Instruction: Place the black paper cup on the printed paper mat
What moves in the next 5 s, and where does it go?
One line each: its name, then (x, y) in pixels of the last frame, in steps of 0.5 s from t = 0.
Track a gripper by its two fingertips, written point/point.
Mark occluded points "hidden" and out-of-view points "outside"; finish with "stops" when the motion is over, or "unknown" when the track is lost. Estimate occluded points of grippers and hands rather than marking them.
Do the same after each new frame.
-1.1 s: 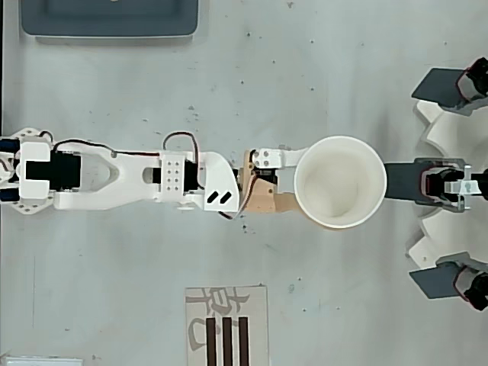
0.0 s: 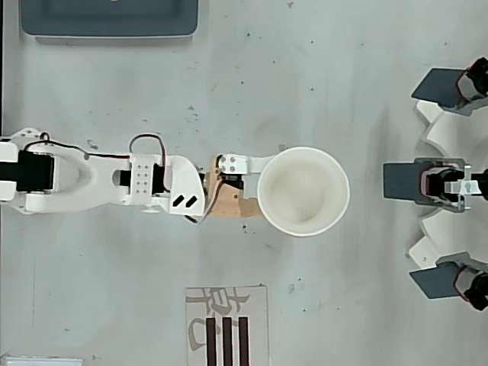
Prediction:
black paper cup with white interior: (303, 191) (264, 191) (229, 198) (214, 237) (197, 290) (201, 343) (213, 358) (221, 362) (226, 362) stops
gripper: (301, 190)/(301, 189) (265, 188)/(265, 187) (233, 188)/(233, 187) (222, 224)/(223, 223) (205, 280)/(205, 279) (208, 330)/(209, 329) (220, 351)/(221, 350) (227, 358)/(228, 357) (231, 358)/(232, 356) (223, 362)/(230, 351) (198, 364)/(213, 344)

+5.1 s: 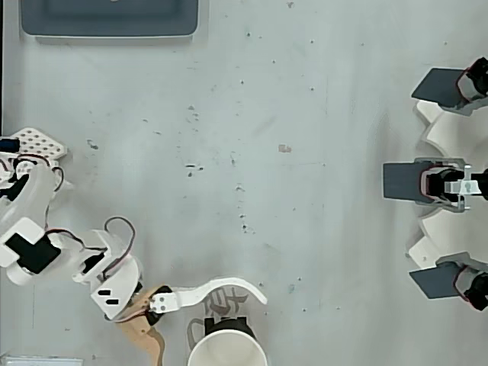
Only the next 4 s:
gripper: (193, 364)/(210, 343) (171, 352)/(193, 335) (174, 317)/(196, 308) (205, 249)/(222, 243) (248, 192)/(258, 189) (293, 193)/(296, 190) (319, 188)/(319, 186) (324, 186)/(324, 186) (324, 186)/(324, 185)

